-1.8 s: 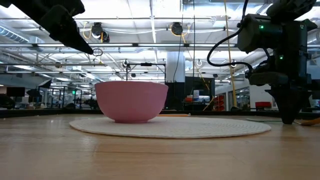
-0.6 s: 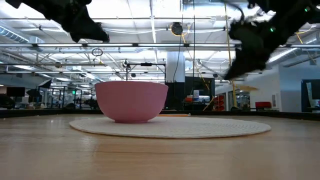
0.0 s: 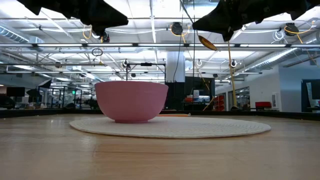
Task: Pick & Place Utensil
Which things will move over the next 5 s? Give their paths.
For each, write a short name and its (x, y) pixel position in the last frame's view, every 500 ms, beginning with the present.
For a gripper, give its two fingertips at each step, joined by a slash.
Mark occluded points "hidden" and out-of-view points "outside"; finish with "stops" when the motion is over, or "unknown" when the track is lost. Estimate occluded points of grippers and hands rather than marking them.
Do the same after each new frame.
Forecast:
gold spoon with green handle: (197, 30) (175, 24) (155, 19) (144, 20) (133, 17) (127, 21) (127, 21) (127, 21) (127, 25) (125, 32) (129, 46)
robot's left gripper: (127, 23)/(127, 21) (129, 14)/(128, 12) (129, 11)/(128, 8) (131, 9)/(127, 2) (131, 7)/outside (129, 8)/(128, 5) (129, 8)/(128, 6) (129, 8)/(128, 6) (129, 10)/(129, 10) (127, 22)/(127, 21) (128, 34)/(128, 34)
robot's right gripper: (189, 31)/(189, 31) (180, 22)/(180, 22) (146, 21)/(146, 21) (142, 20)/(142, 20) (127, 22)/(127, 22) (124, 21)/(124, 21) (124, 21)/(124, 21) (124, 21)/(124, 21) (125, 28)/(126, 30) (133, 28)/(137, 34) (176, 13)/(180, 19)

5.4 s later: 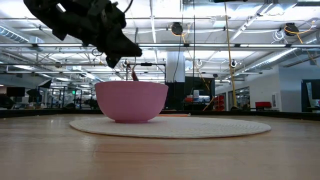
gold spoon with green handle: (135, 59) (137, 75) (136, 85) (135, 86) hidden hidden (133, 96) (133, 97) stops
robot's left gripper: (140, 52)/(140, 51) (143, 68)/(143, 68) (142, 81)/(142, 80) (142, 82)/(142, 79) (142, 83)/(142, 78) (142, 87)/(143, 82) (140, 89)/(141, 84) (128, 72)/(129, 69) (91, 34)/(89, 27) (33, 51)/(22, 42) outside
robot's right gripper: outside/(208, 8) (224, 9)/(219, 18) (224, 7)/(218, 16) (223, 5)/(218, 15) (223, 5)/(218, 15) (223, 5)/(218, 15) (223, 5)/(218, 15) (223, 5)/(218, 15) (227, 7)/(220, 17) (228, 18)/(221, 27) (224, 8)/(218, 19)

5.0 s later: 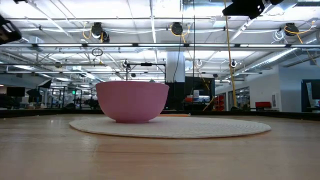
blue translucent cup: hidden hidden hidden hidden (19, 49) (61, 46) (102, 59) (123, 64) (127, 65) (123, 55) (143, 58)
robot's left gripper: outside outside outside outside (52, 56)/(52, 56) (98, 62)/(97, 61) (124, 59)/(123, 59) (138, 61)/(137, 60) (140, 60)/(139, 57) (140, 52)/(140, 51) (175, 56)/(175, 56)
robot's right gripper: (224, 8)/(218, 19) (224, 8)/(217, 19) (224, 8)/(217, 19) (225, 20)/(218, 29) (223, 15)/(217, 25) (225, 13)/(218, 25) (229, 10)/(219, 23) stops

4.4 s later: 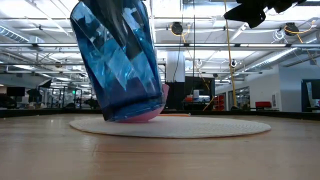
blue translucent cup: (118, 54) (139, 57) (160, 61) (171, 63) (176, 66) (181, 67) (181, 67) (181, 67) (183, 67) (191, 64) (202, 64)
robot's left gripper: (136, 56)/(136, 56) (173, 52)/(173, 52) (172, 66)/(171, 64) (177, 57)/(177, 55) (176, 24)/(175, 22) outside outside (63, 9)/(61, 8) stops
robot's right gripper: (229, 10)/(219, 23) (229, 9)/(219, 22) (235, 7)/(223, 21) (235, 7)/(223, 21) (236, 8)/(224, 22) outside (185, 3)/(179, 24) (176, 28)/(175, 53) (179, 52)/(179, 67) (180, 63)/(180, 65) (185, 58)/(185, 58)

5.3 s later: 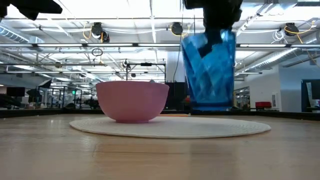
blue translucent cup: (209, 70) (203, 81) (197, 93) stops
robot's left gripper: (62, 10)/(61, 8) (62, 18)/(61, 17) (63, 20)/(62, 18) (63, 19)/(62, 18) (63, 19)/(62, 18) (65, 19)/(64, 18) (80, 34)/(80, 33) (84, 41)/(85, 41) (83, 44)/(83, 44) stops
robot's right gripper: (197, 60)/(197, 60) (191, 78)/(191, 78) (190, 80)/(190, 80) (190, 80)/(191, 80) (187, 61)/(189, 64) (186, 50)/(185, 51) (180, 83)/(179, 84) (177, 96)/(176, 97) (175, 105)/(174, 105) (179, 109)/(179, 109) (179, 113)/(179, 113)

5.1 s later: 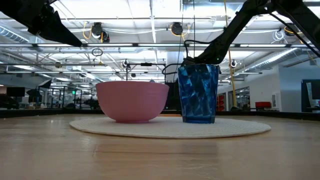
long orange utensil: (165, 116) (165, 115) (176, 112) (201, 106) (234, 109) (264, 120) (270, 120) stops
robot's left gripper: (82, 44)/(83, 44) (82, 44)/(83, 44) (83, 44)/(83, 44) (83, 44)/(83, 43) (86, 39)/(86, 39) (87, 36)/(87, 35) (88, 35)/(88, 35) (88, 35)/(88, 35) (90, 37)/(90, 36) stops
robot's right gripper: (179, 115)/(180, 115) (188, 119)/(188, 119) (193, 116)/(193, 116) (209, 99)/(209, 99) (252, 105)/(252, 105) (301, 123)/(301, 123) (306, 123)/(308, 124) (284, 113)/(288, 116) (236, 107)/(239, 109) (222, 115)/(225, 115) (228, 122)/(230, 121)

